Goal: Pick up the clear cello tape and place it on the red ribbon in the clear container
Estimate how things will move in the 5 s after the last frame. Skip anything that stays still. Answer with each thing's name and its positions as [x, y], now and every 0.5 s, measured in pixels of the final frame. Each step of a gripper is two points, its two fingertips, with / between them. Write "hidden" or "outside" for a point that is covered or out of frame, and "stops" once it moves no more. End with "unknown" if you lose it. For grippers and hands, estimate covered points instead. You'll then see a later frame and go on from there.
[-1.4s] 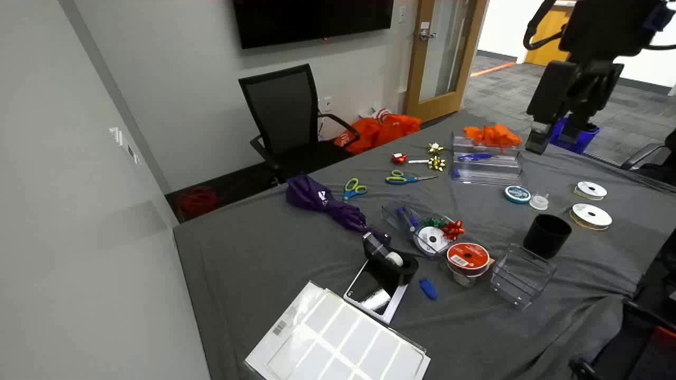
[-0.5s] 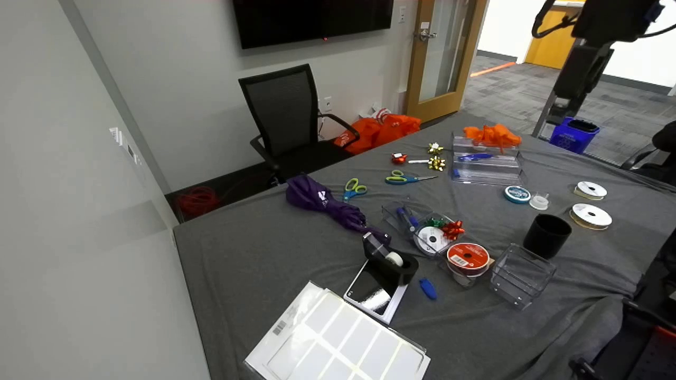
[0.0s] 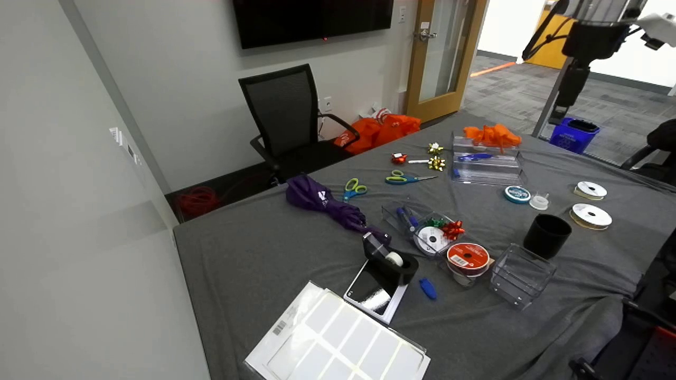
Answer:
gripper: [558, 107]/[554, 121] [562, 101]/[562, 118] [545, 108]/[546, 124] [536, 142]/[538, 156] [544, 153]/[541, 170] [540, 155]/[538, 171] [544, 175]/[542, 191] [553, 176]/[552, 191] [549, 179]/[549, 193] [543, 184]/[543, 193] [541, 189]/[541, 192]

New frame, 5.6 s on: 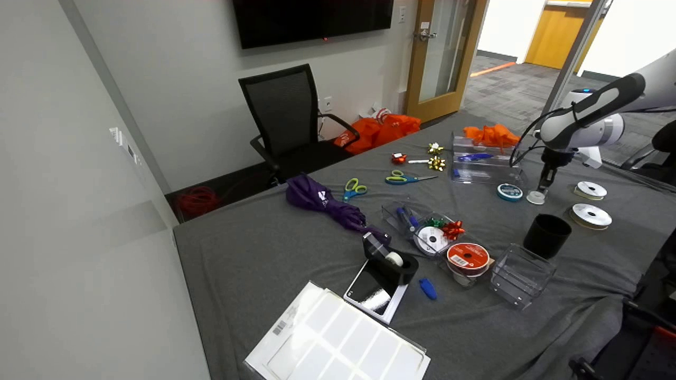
clear cello tape: [536, 196] [538, 192] [539, 187] [541, 184] [528, 192] [511, 206] [506, 222] [502, 227] [487, 236] [465, 249] [459, 252]
gripper: [541, 191]/[541, 192] [548, 183]/[548, 183] [544, 178]/[544, 178] [544, 179]/[544, 179] [529, 184]/[530, 185] [511, 195]/[511, 196] [505, 213]/[505, 213] [502, 217]/[502, 218] [488, 227]/[488, 227] [470, 239]/[470, 240] [474, 235]/[474, 247]

